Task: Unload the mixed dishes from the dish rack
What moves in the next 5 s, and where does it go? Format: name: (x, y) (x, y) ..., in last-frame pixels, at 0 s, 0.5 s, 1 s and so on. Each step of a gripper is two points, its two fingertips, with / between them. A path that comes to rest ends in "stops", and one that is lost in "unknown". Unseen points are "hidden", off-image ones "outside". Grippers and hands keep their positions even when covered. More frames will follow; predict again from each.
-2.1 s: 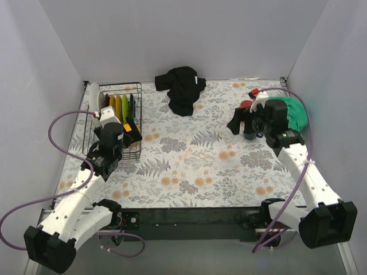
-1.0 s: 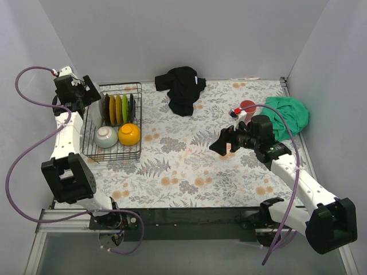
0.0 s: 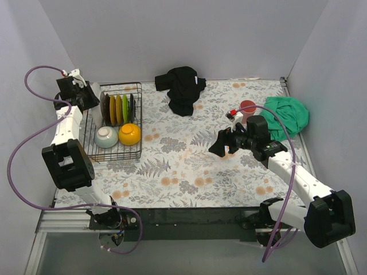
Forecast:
large red and teal plate: (96, 105) (98, 106) (99, 106) (99, 106) (97, 102) (95, 95) (117, 99) (163, 117) (188, 133) (199, 142) (203, 145)
wire dish rack: (113, 122) (117, 122) (119, 123) stops
pale green bowl: (106, 137) (110, 137) (111, 138) stops
robot's left gripper: (96, 102)/(99, 101) (98, 101)/(100, 100) (98, 100)/(100, 99) (97, 98)/(99, 98) (94, 92)/(96, 91) (90, 84)/(92, 84) (127, 77)/(129, 77) (182, 105)/(183, 106) (197, 144)/(198, 145) (210, 154)/(211, 156) (212, 159)/(213, 160)
robot's right gripper: (209, 149)/(219, 142) (209, 149)/(220, 143) (210, 149)/(221, 143) (210, 148)/(221, 142) (210, 148)/(221, 142) (210, 148)/(221, 142) (211, 146)/(222, 140) (212, 144)/(225, 139) (220, 137)/(236, 137) (216, 139)/(229, 142) (218, 148)/(218, 148)

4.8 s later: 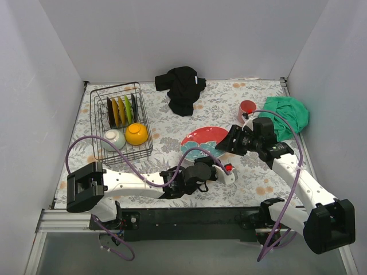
large red and teal plate: (205, 144) (201, 147) (213, 141) (217, 137) (213, 131) (209, 126) (210, 129) stops
robot's left gripper: (213, 155)/(213, 157) (210, 155)/(213, 165) (193, 136)/(207, 155) (170, 114)/(190, 125) (139, 104)/(160, 104) (136, 105)/(157, 103) (133, 105)/(155, 103) (124, 107)/(146, 103) (103, 109)/(122, 99) (96, 112)/(108, 103) (105, 112)/(110, 108)
robot's right gripper: (216, 146)/(223, 149) (218, 149)/(218, 149) (225, 144)/(225, 144) (230, 140)/(231, 140) (225, 135)/(225, 135) (218, 126)/(223, 132) (217, 129)/(227, 139) (217, 131)/(231, 140) (213, 134)/(228, 135) (212, 140)/(227, 138) (212, 141)/(226, 139)

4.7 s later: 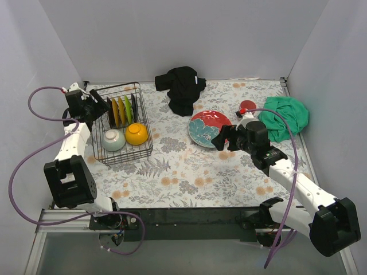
dark red floral plate: (110, 112) (110, 112) (110, 112) (109, 112) (114, 109) (124, 104) (160, 120) (182, 143) (192, 151) (197, 153) (201, 152)
robot's left gripper: (99, 112)/(109, 104) (105, 112)/(109, 109) (109, 112)/(112, 110) (108, 109)/(110, 108) (105, 101)/(106, 101) (127, 99)/(128, 99) (163, 116)/(164, 116) (191, 151)/(192, 153) (203, 163)/(203, 164) (207, 163)/(207, 164) (201, 151)/(210, 169)
robot's right gripper: (212, 140)/(227, 138) (212, 141)/(226, 139) (211, 145)/(225, 142) (211, 145)/(225, 143) (211, 146)/(225, 143) (210, 145)/(224, 143) (210, 140)/(224, 139) (209, 136)/(222, 137) (206, 143)/(218, 145) (208, 149)/(210, 150) (215, 147)/(215, 147)

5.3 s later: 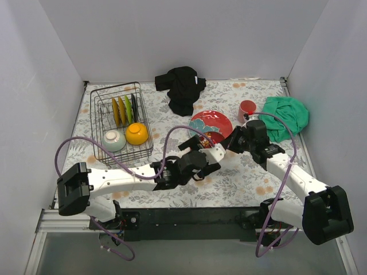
dark red floral plate: (210, 146) (214, 138) (212, 133) stops
yellow patterned plate: (116, 112) (116, 112) hidden hidden hidden hidden (116, 112) (116, 112) (114, 109) (112, 105) (108, 96)
robot's left gripper: (193, 142)/(207, 160) (150, 112)/(172, 116) (119, 117)/(139, 112) (116, 117)/(137, 110) (117, 117)/(137, 110) (116, 117)/(137, 111) (104, 118)/(119, 107) (108, 110)/(116, 104) (114, 110)/(117, 108) (113, 104)/(115, 103) (112, 91)/(114, 91)
robot's right gripper: (220, 143)/(220, 143) (226, 135)/(226, 135) (224, 132)/(224, 132) (220, 129)/(221, 130) (218, 126)/(225, 132) (218, 121)/(232, 126) (221, 129)/(237, 128) (222, 139)/(237, 137) (222, 141)/(236, 139) (221, 143)/(235, 141) (220, 143)/(234, 141)

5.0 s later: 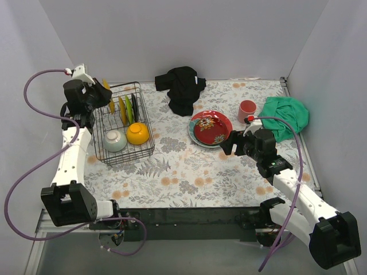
yellow patterned plate: (108, 96) (156, 112) (187, 141) (198, 154) (202, 156) (204, 155) (211, 143) (213, 134) (212, 131) stops
robot's left gripper: (111, 92)/(112, 91) (161, 107)/(163, 108) (192, 148)/(193, 150) (204, 164)/(204, 165) (208, 165)/(209, 167) (205, 158)/(211, 173) (186, 137)/(202, 155) (141, 112)/(162, 113) (122, 113)/(143, 108) stops
robot's right gripper: (220, 143)/(234, 141) (219, 140)/(232, 139) (217, 139)/(229, 139) (213, 141)/(225, 142) (212, 150)/(215, 150) (215, 149)/(215, 149) (224, 137)/(224, 137) (227, 125)/(227, 125) (224, 128)/(224, 128) (219, 126)/(227, 130) (218, 128)/(231, 131)

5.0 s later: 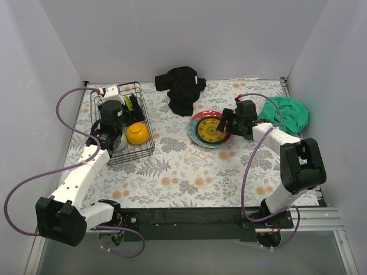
yellow patterned plate: hidden (123, 111) (123, 111) (122, 111) (119, 104) (129, 94) (170, 112) (193, 143) (201, 150) (207, 150) (212, 144)
robot's left gripper: (120, 114)/(141, 109) (113, 114)/(130, 106) (110, 110)/(119, 104) (120, 109)/(124, 107) (123, 106)/(124, 106) (118, 94)/(119, 94) (163, 104)/(164, 104) (193, 148)/(194, 149) (204, 162)/(204, 163) (209, 161)/(209, 162) (207, 153)/(213, 170)
robot's right gripper: (218, 128)/(231, 131) (220, 128)/(234, 128) (221, 137)/(235, 137) (221, 141)/(235, 140) (221, 143)/(234, 142) (220, 143)/(233, 142) (219, 143)/(232, 142) (218, 142)/(230, 142) (216, 139)/(227, 140) (215, 148)/(221, 149) (219, 145)/(219, 145)

